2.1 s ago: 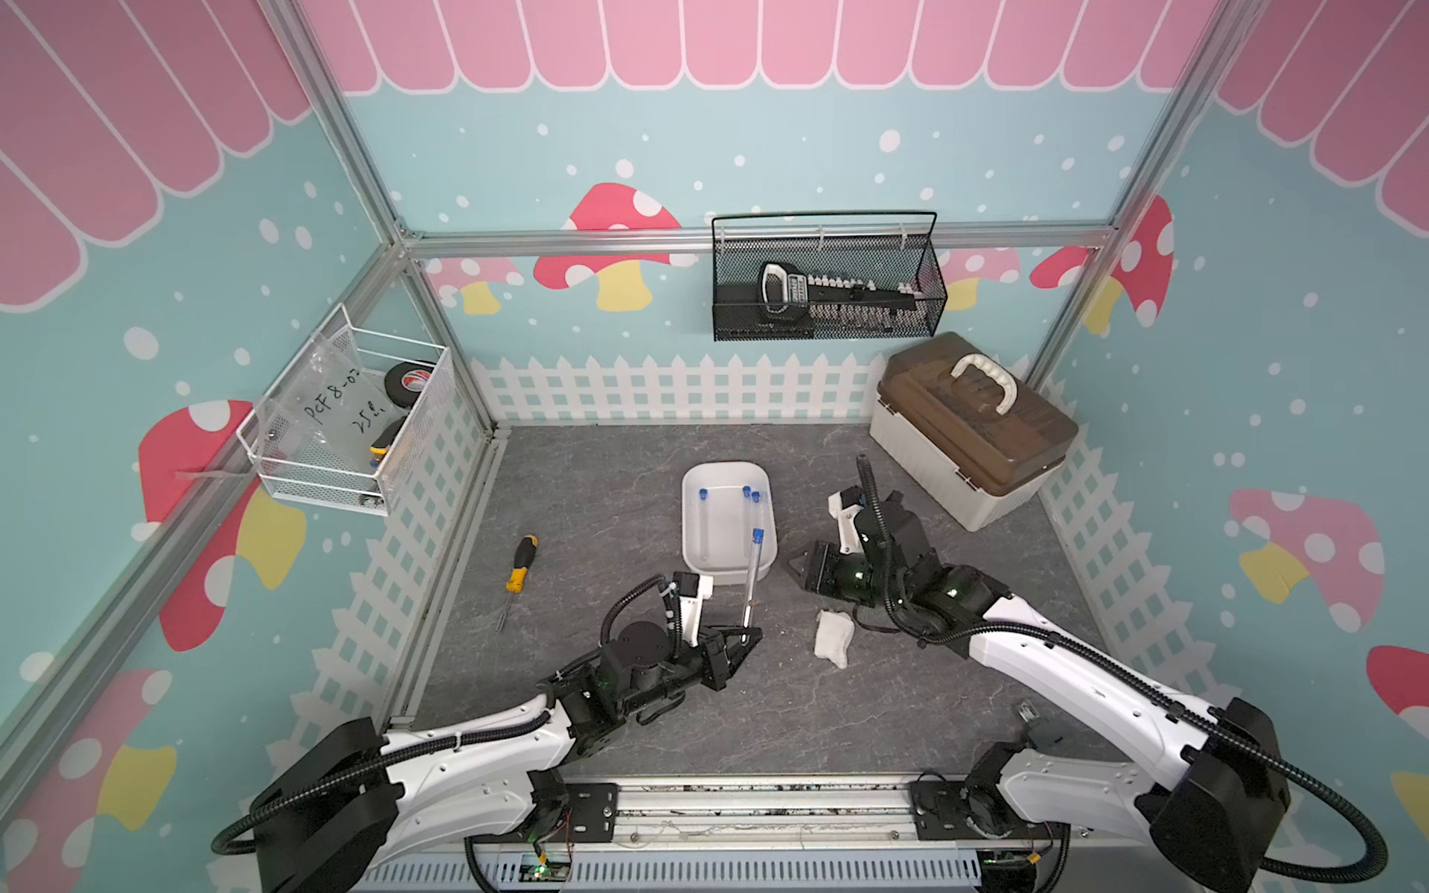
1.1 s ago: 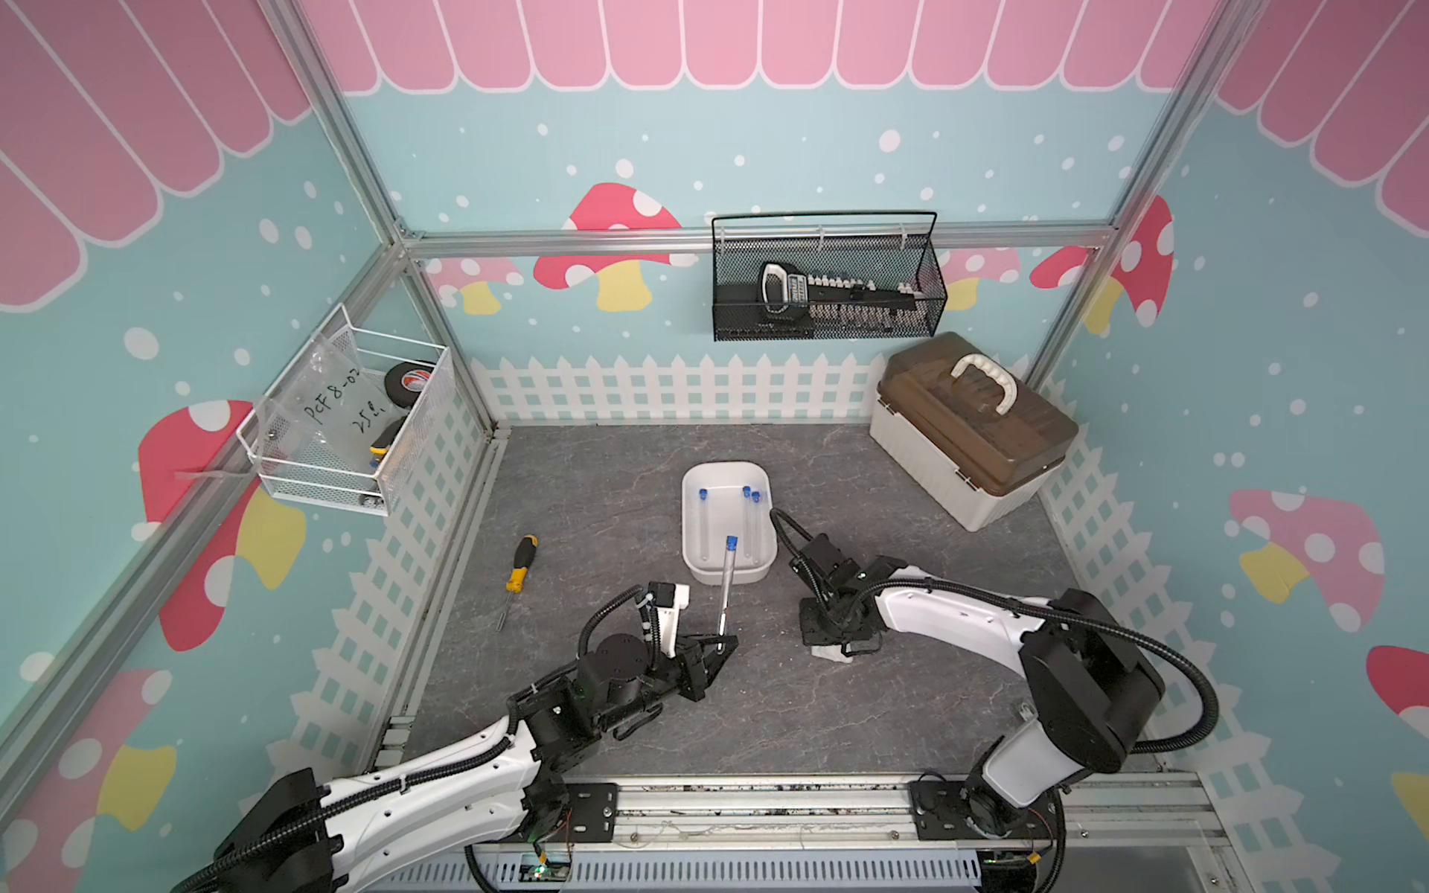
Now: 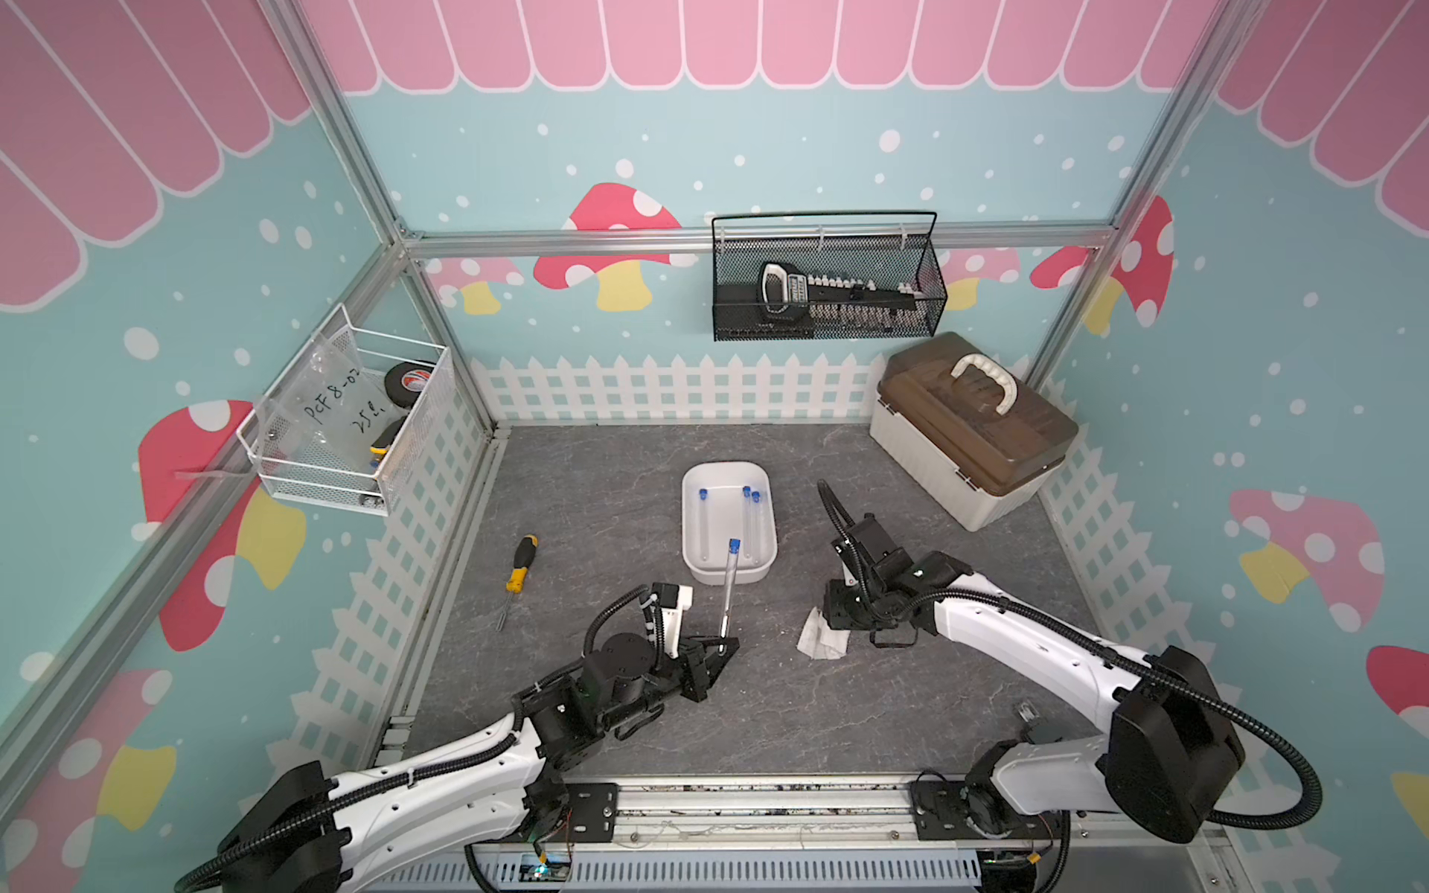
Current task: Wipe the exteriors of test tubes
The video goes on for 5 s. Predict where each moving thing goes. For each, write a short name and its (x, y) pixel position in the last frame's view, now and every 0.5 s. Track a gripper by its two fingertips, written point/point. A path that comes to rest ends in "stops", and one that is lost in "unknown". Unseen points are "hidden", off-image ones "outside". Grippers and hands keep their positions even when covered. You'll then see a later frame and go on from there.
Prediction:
clear test tube with blue cap: (728, 594) (728, 594) (729, 595) (730, 596) (730, 596) (736, 596) (743, 592) (766, 587) (786, 585) stops
white wiping cloth: (822, 636) (822, 636) (812, 638) (801, 640) (797, 641) (814, 601) (805, 605) (777, 592) (784, 576) stops
robot's left gripper: (732, 641)/(737, 643) (733, 642)/(737, 643) (733, 642)/(737, 643) (734, 643)/(738, 644) (735, 643)/(739, 644) (740, 642)/(744, 643) (745, 640)/(749, 641) (769, 633)/(773, 634) (784, 632)/(788, 633) stops
robot's right gripper: (824, 611)/(843, 612) (820, 623)/(838, 624) (834, 619)/(836, 619) (816, 622)/(821, 623) (823, 632)/(825, 632) (828, 582)/(830, 582) (816, 587)/(818, 588) (793, 572)/(794, 572) (769, 559)/(770, 560) (760, 570)/(761, 570) (754, 570)/(769, 572)

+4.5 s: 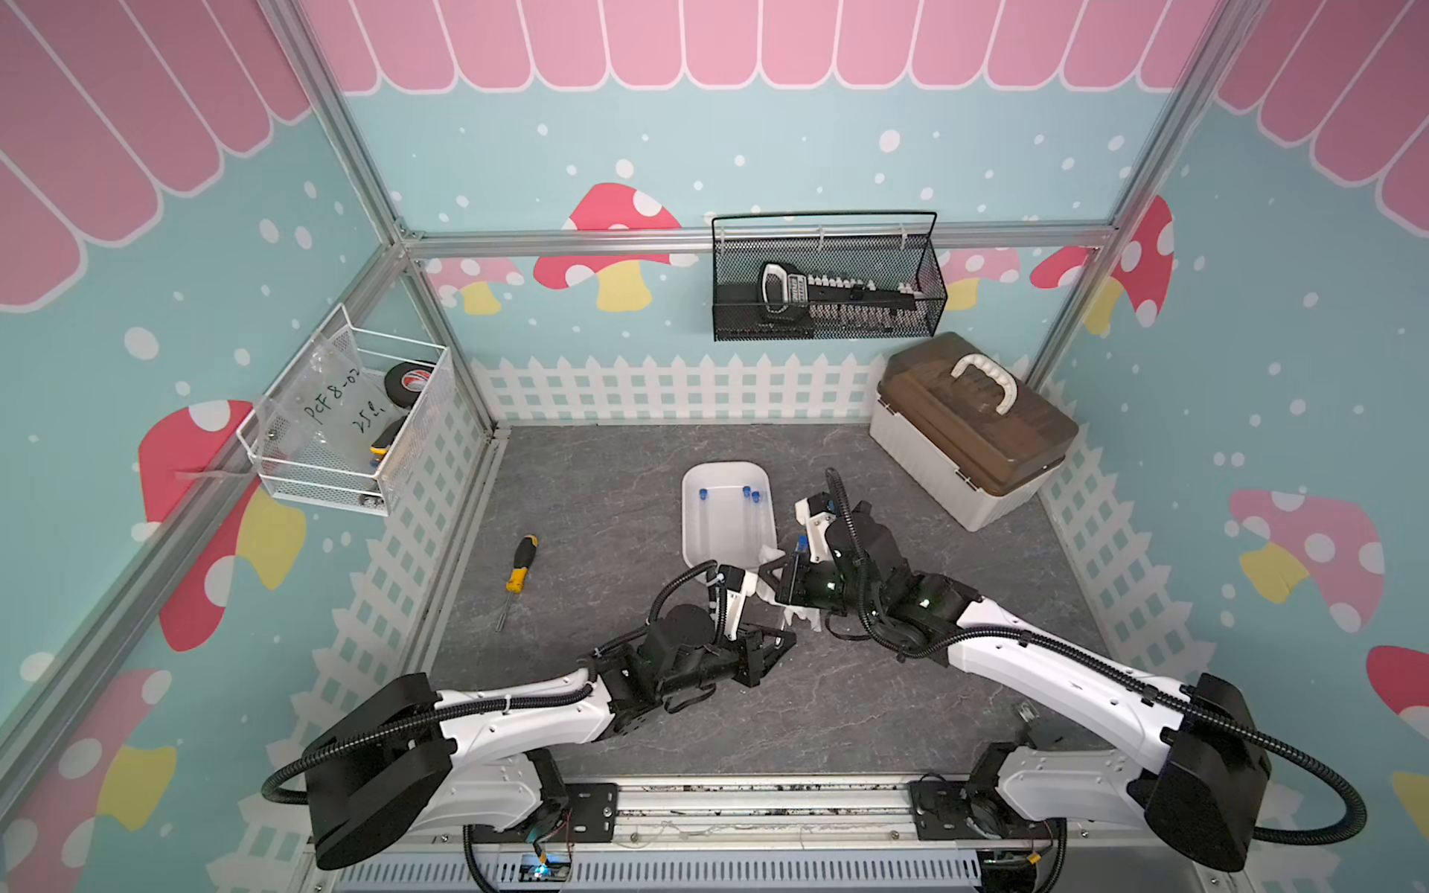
white wiping cloth: (786, 587) (789, 586) (790, 585) (790, 585) (785, 592) (775, 604) (772, 600) (776, 577) (777, 567) (780, 567) (785, 552)
robot's right gripper: (760, 570)/(761, 570) (754, 570)/(769, 572) (770, 551)/(787, 554) (783, 587)/(805, 590) (770, 581)/(777, 582) (764, 602)/(772, 603) (763, 604)/(770, 605) (771, 560)/(779, 561) (766, 567)/(775, 568) (767, 592)/(776, 593) (776, 542)/(784, 543)

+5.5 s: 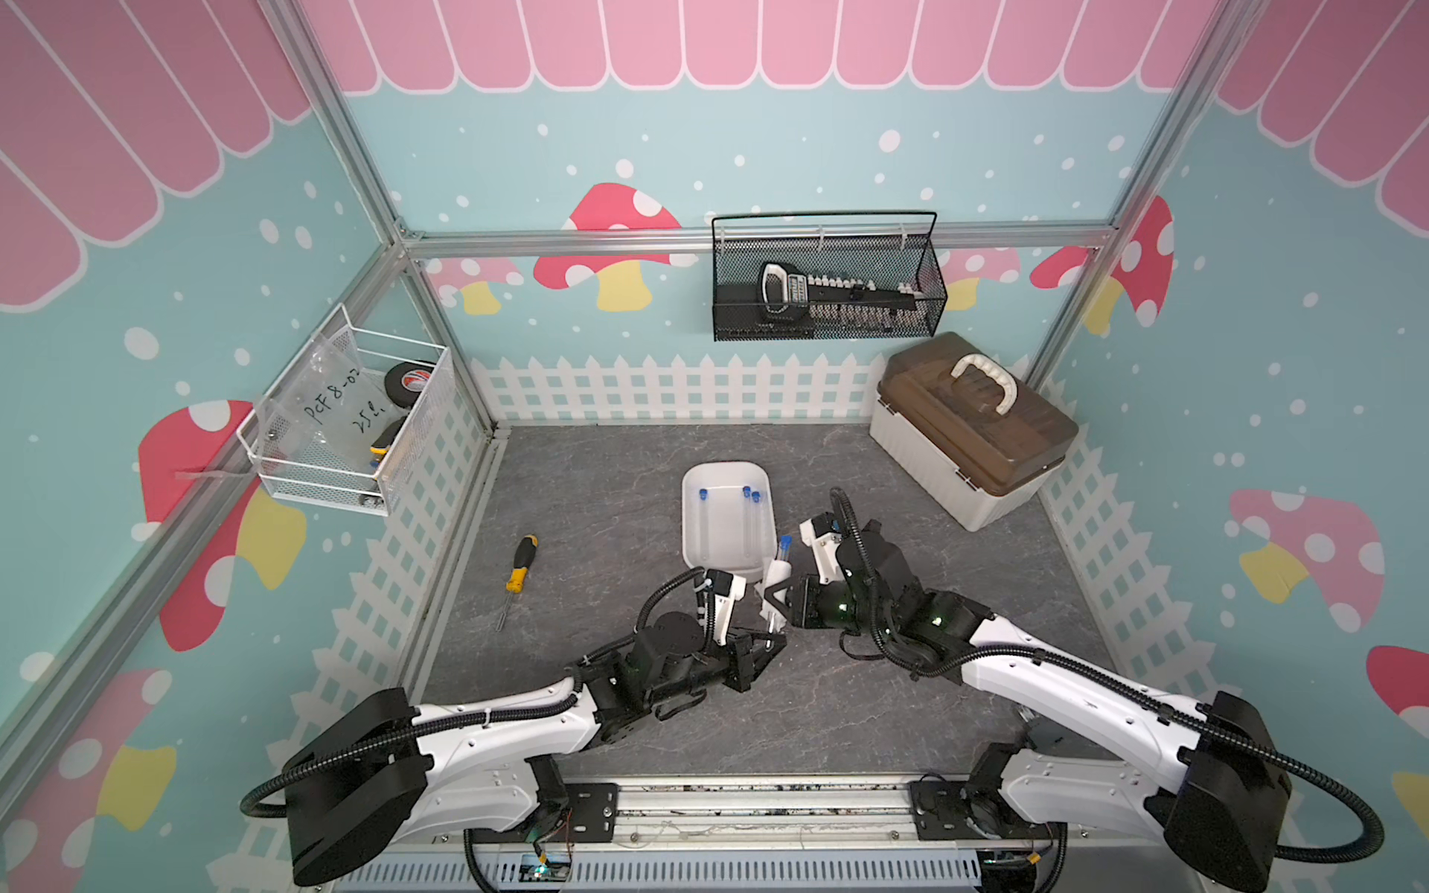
white wiping cloth: (775, 594) (770, 601) (773, 551) (768, 597) (766, 603) (780, 550) (786, 526) (797, 530) (808, 535) (805, 545) (779, 561)
robot's right gripper: (766, 593)/(775, 594) (760, 599)/(769, 600) (764, 548)/(773, 549) (758, 602)/(766, 602) (755, 607)/(763, 608) (773, 544)/(781, 546) (780, 523)/(788, 524) (817, 512)/(825, 514) (824, 524)/(832, 526) (790, 547)/(797, 548) (776, 574)/(784, 575)

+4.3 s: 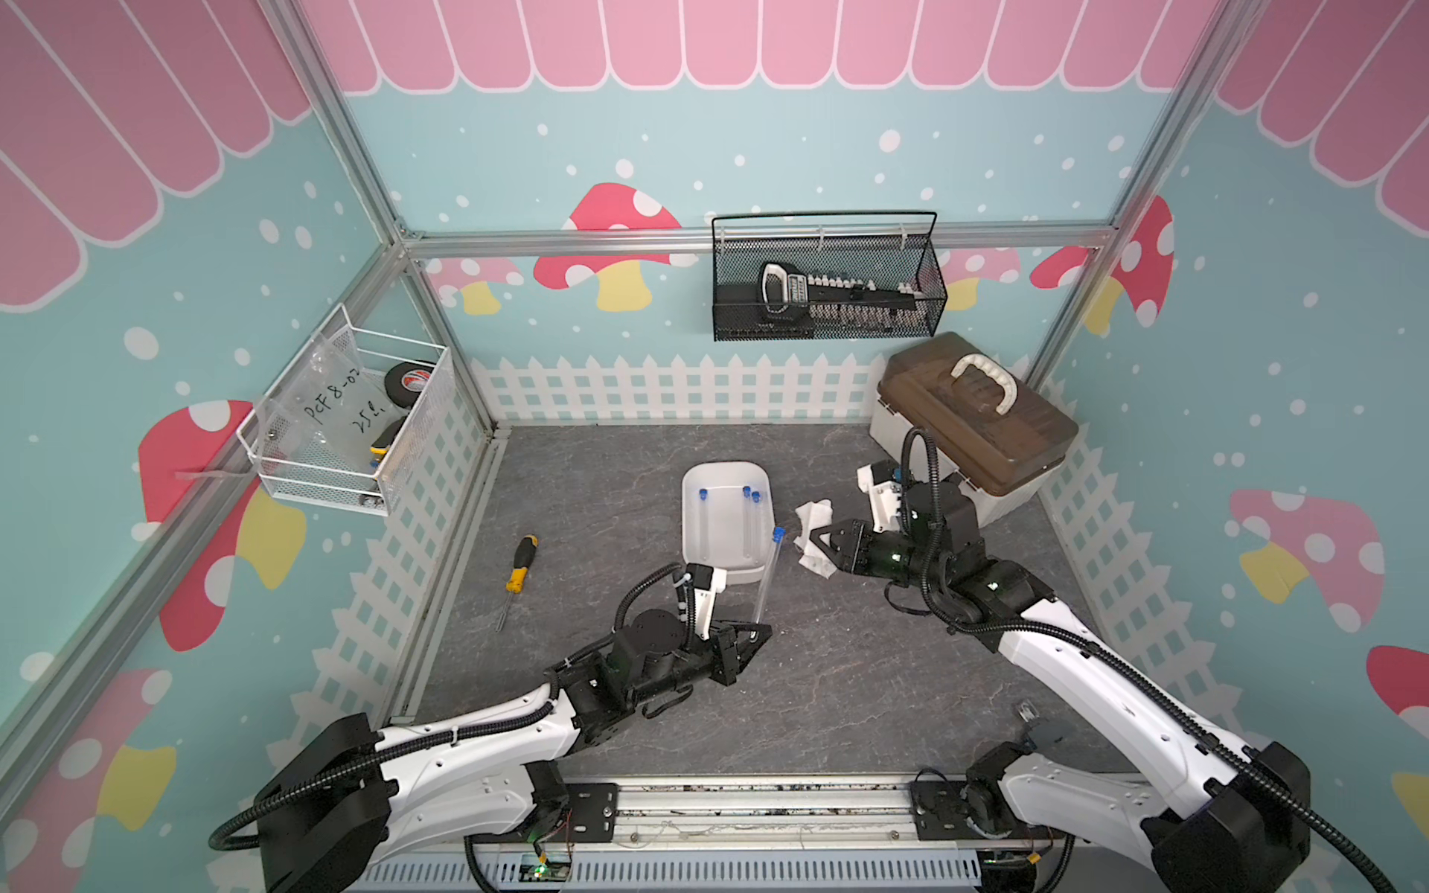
white wiping cloth: (815, 538) (789, 555) (763, 572) (758, 580) (761, 584) (759, 596) (760, 596) (761, 574) (755, 572) (757, 565) (778, 514)
robot's right gripper: (811, 534)/(819, 535) (776, 559)/(784, 560) (767, 576)/(779, 578) (762, 578)/(773, 579) (755, 582)/(766, 583) (748, 583)/(759, 584) (741, 610)/(751, 611) (752, 549)/(761, 550) (735, 606)/(744, 605) (743, 558)/(752, 559) (777, 502)/(785, 504)

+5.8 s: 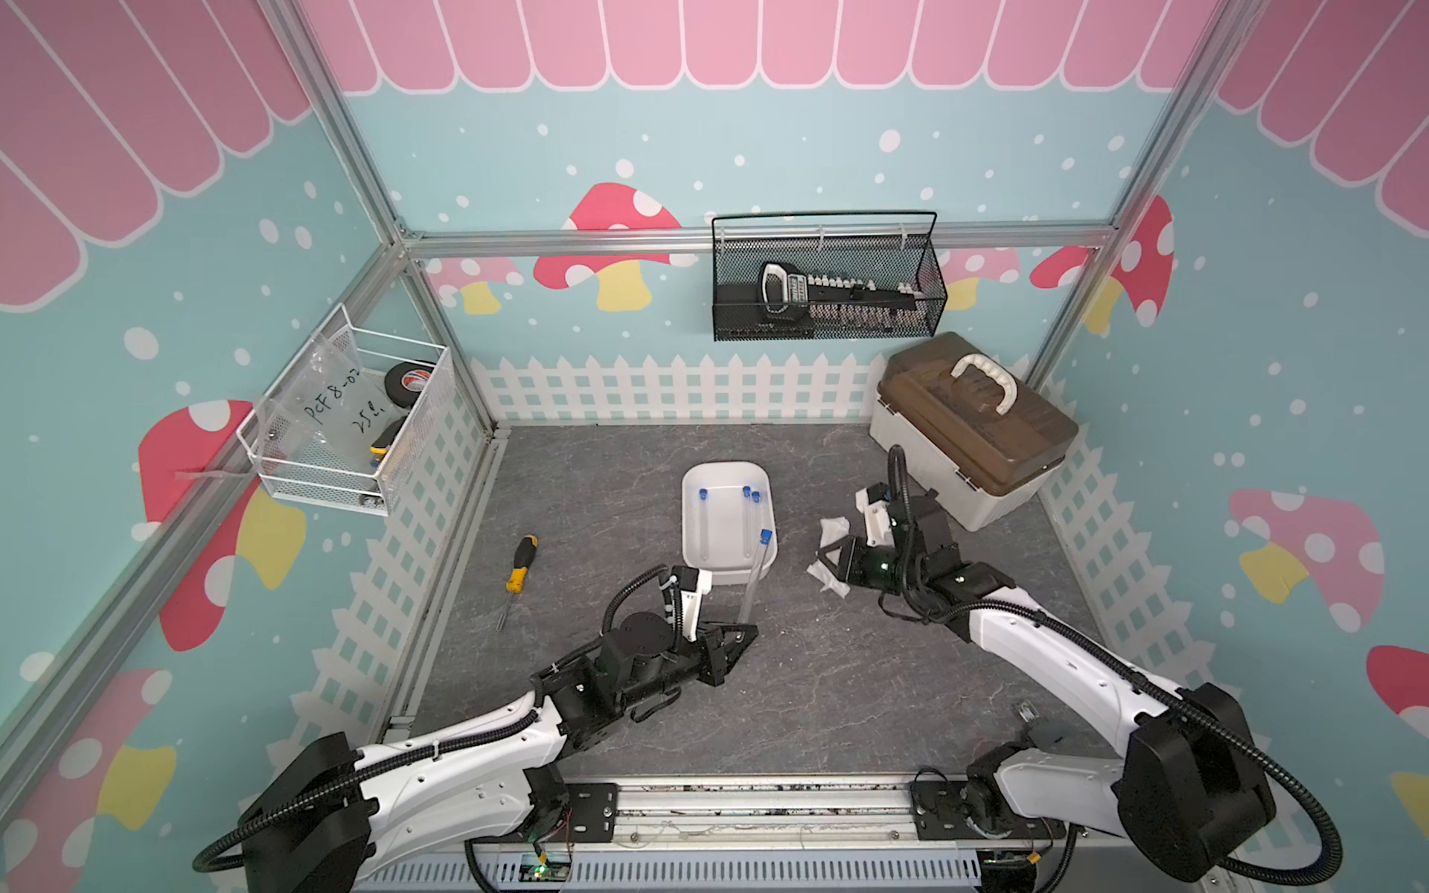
clear test tube with blue cap: (755, 583) (754, 576) (753, 570) (746, 529) (741, 488) (734, 499) (726, 511) (724, 517) (729, 519) stops
white wiping cloth: (833, 556) (837, 620) (823, 637) stops
robot's left gripper: (751, 630)/(756, 631) (753, 624)/(757, 625) (752, 616)/(756, 617) (750, 573)/(755, 573) (745, 528)/(749, 527) (744, 529)/(748, 527) (736, 534)/(740, 532) stops
robot's right gripper: (819, 553)/(828, 556) (829, 627)/(846, 631) (831, 581)/(851, 586) (838, 583)/(858, 589) (845, 590)/(865, 596) (851, 599)/(871, 604) stops

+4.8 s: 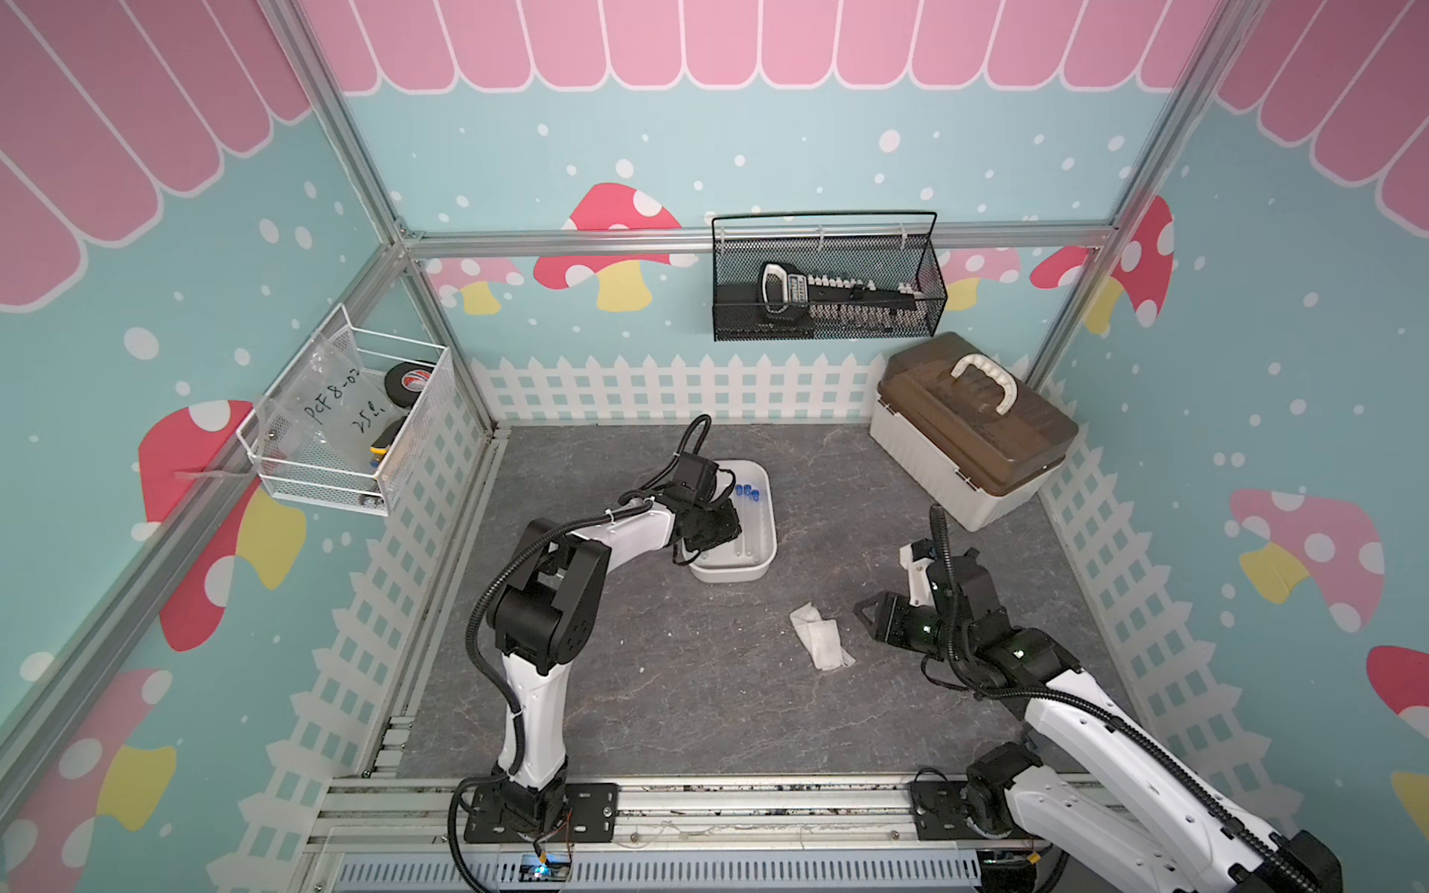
robot's left gripper: (730, 533)/(740, 528) (722, 484)/(735, 481) (624, 458)/(646, 454) (538, 534)/(583, 524) (504, 597)/(568, 580) (507, 585)/(568, 568) (520, 561)/(579, 546) (531, 553)/(588, 540) (534, 550)/(592, 538) (536, 547)/(593, 535) (533, 529)/(589, 518)
robot's right gripper: (856, 608)/(876, 613) (860, 605)/(880, 609) (881, 590)/(906, 594) (907, 580)/(949, 587) (950, 588)/(1019, 599) (944, 590)/(1008, 595) (940, 563)/(1002, 571) (945, 554)/(1007, 565) (937, 553)/(997, 561) (927, 539)/(985, 542) (918, 539)/(974, 538)

